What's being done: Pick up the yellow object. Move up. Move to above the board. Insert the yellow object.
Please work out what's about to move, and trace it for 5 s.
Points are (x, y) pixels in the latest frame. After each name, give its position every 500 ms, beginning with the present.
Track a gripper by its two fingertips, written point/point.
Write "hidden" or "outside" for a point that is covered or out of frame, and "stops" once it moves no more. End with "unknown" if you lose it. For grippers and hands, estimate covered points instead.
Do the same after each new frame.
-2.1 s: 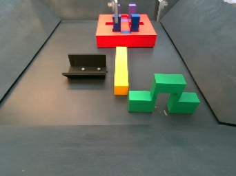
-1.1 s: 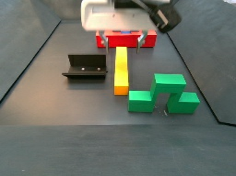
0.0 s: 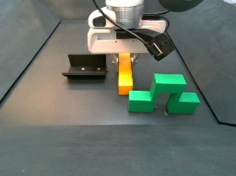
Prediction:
yellow rectangular bar: (125, 69) (126, 69) (126, 69) (125, 67) (126, 50) (128, 19) hidden hidden hidden hidden hidden
gripper: (116, 70)/(132, 70) (119, 69)/(130, 69) (119, 69)/(131, 69) (118, 70)/(129, 69) (117, 57)/(129, 57) (117, 11)/(133, 11) outside outside outside outside outside

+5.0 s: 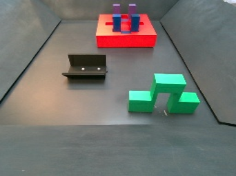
yellow rectangular bar: hidden (129, 1) (125, 7) (126, 10) (127, 10) (127, 10) (127, 11) (125, 13) (125, 17) (125, 19) (125, 20)
gripper: outside outside (119, 8)/(128, 8) (120, 9)/(129, 9) (120, 9)/(129, 9) (121, 10)/(130, 10) (121, 11)/(130, 11) (120, 13)/(129, 13) (119, 18)/(128, 17) (120, 20)/(129, 20) (120, 21)/(128, 21)

